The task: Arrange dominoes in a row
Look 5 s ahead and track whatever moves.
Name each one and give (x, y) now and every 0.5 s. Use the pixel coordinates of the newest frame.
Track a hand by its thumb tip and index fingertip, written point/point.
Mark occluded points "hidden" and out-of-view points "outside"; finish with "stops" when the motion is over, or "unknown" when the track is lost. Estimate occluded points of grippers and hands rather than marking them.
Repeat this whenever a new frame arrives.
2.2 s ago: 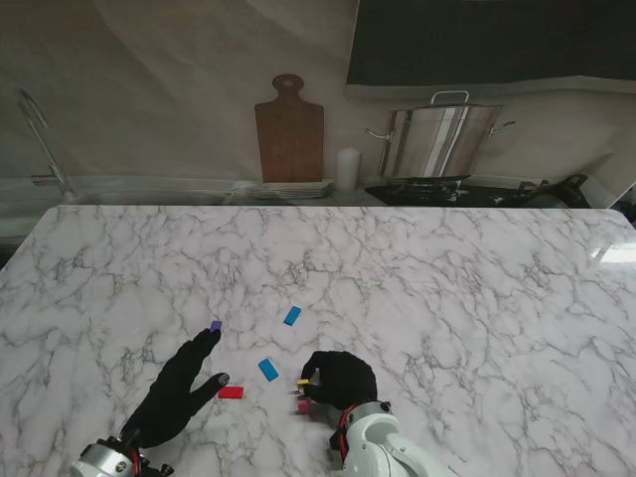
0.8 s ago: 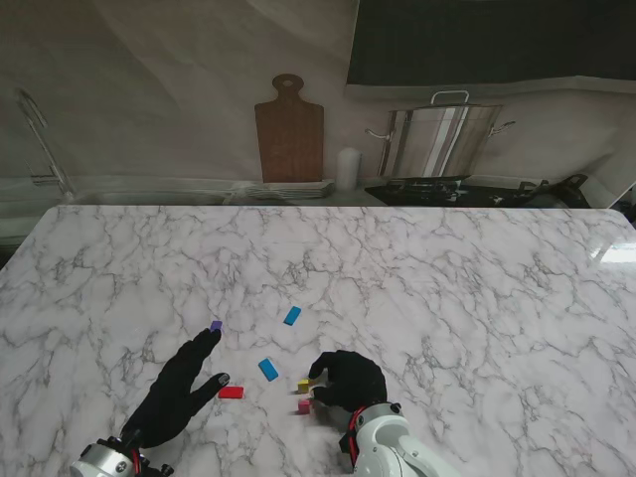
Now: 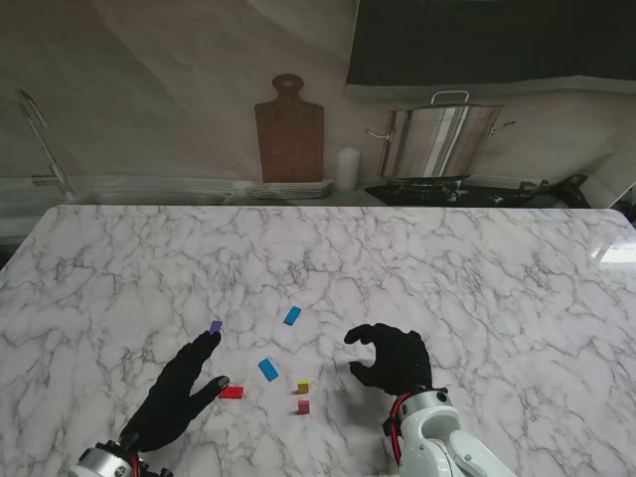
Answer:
left hand: (226, 381)/(219, 334) (231, 383)/(224, 336) (242, 385)/(237, 338) (250, 390)/(244, 340) (253, 388)/(255, 343) (255, 385)/(268, 348) (253, 379)/(274, 356) (257, 381)/(279, 363) stops
right hand: (351, 366)/(347, 341) (353, 365)/(351, 331) (345, 355)/(348, 312) (335, 365)/(340, 318) (335, 365)/(341, 318) (339, 364)/(345, 318) stops

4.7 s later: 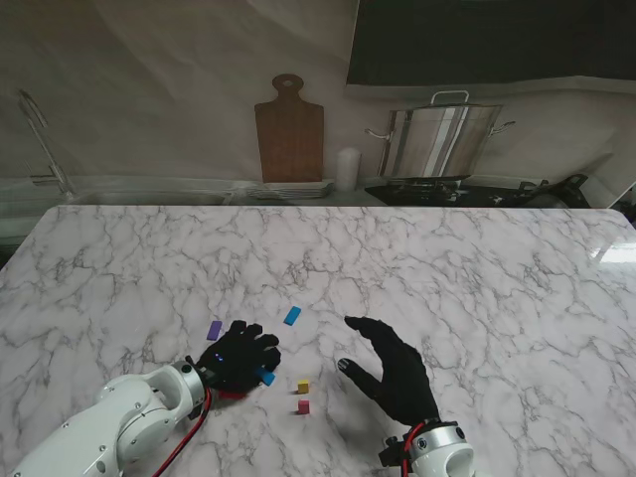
blue domino: (264, 376) (266, 375) (266, 374) (265, 373) (266, 374) (265, 375) (264, 370) (263, 367) (263, 365) (265, 359) (277, 357)
left hand: (258, 380)/(275, 365) (259, 378)/(275, 365) (260, 378)/(274, 365) (262, 380)/(272, 366) (266, 382)/(274, 367) (265, 382)/(273, 369) (263, 375)/(270, 362) (262, 373)/(268, 360) (262, 369)/(267, 356) (264, 361)/(267, 348) (275, 359)/(278, 345)

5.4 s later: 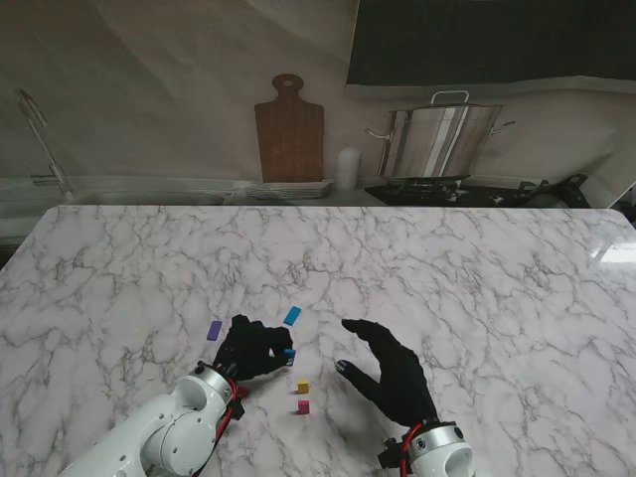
blue domino: (289, 358) (295, 359) (300, 361) (306, 363) (304, 363) (303, 365) stops
left hand: (287, 360)/(289, 346) (293, 361)/(294, 348) (298, 363)/(300, 350) (304, 365)/(305, 352) (302, 364)/(303, 352) (301, 366)/(302, 354) stops

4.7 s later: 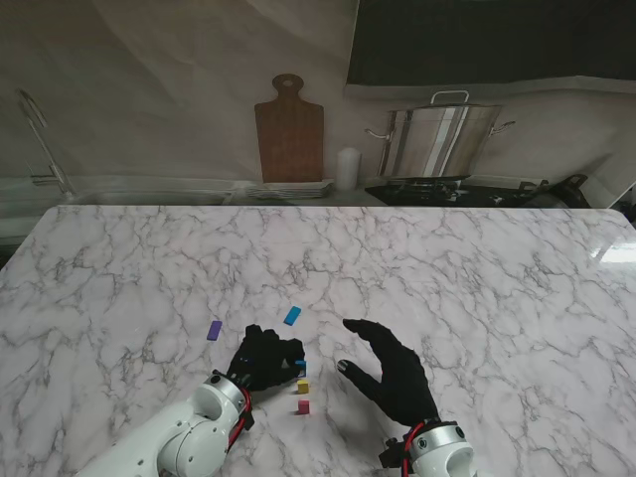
left hand: (299, 371)/(300, 358) (299, 371)/(300, 358) (298, 372)/(300, 359) (297, 373)/(299, 360) (295, 374)/(298, 361) (291, 375)/(296, 360) (290, 376)/(295, 361) (292, 376)/(297, 363) (293, 376)/(297, 363) (283, 376)/(288, 357) (248, 388)/(252, 364)

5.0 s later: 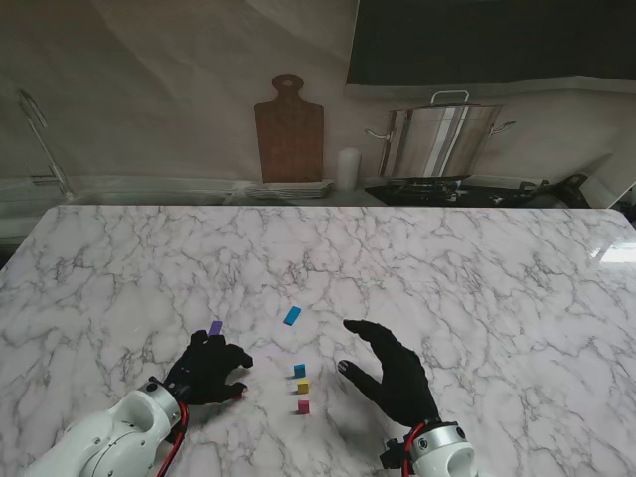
left hand: (245, 389)/(249, 365) (232, 397)/(240, 375) (232, 397)/(240, 379) (231, 399)/(238, 382) (230, 402)/(237, 385) stops

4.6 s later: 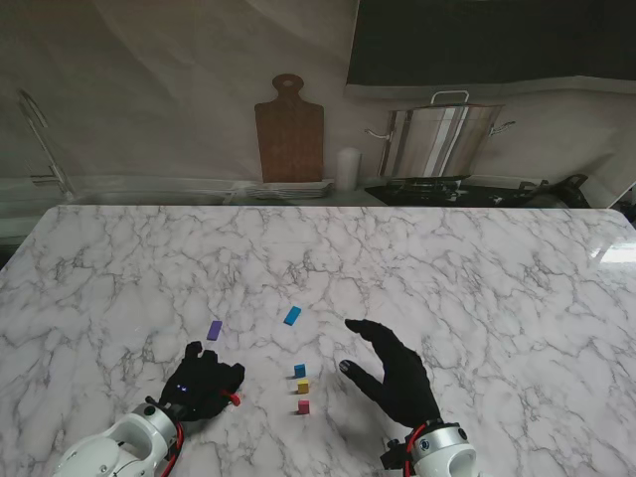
red domino: (230, 397) (232, 394) (233, 394) (234, 395) (234, 392) (241, 387) (250, 379) (261, 362) (276, 348) (289, 346) (295, 348)
left hand: (227, 400)/(235, 389) (229, 400)/(238, 386) (235, 401)/(240, 387) (235, 401)/(240, 390) (237, 397)/(240, 386) (241, 391)/(244, 378) (248, 381)/(251, 368) (260, 364)/(262, 351) (275, 350)/(276, 337) (287, 348)/(288, 335) (293, 350)/(294, 337)

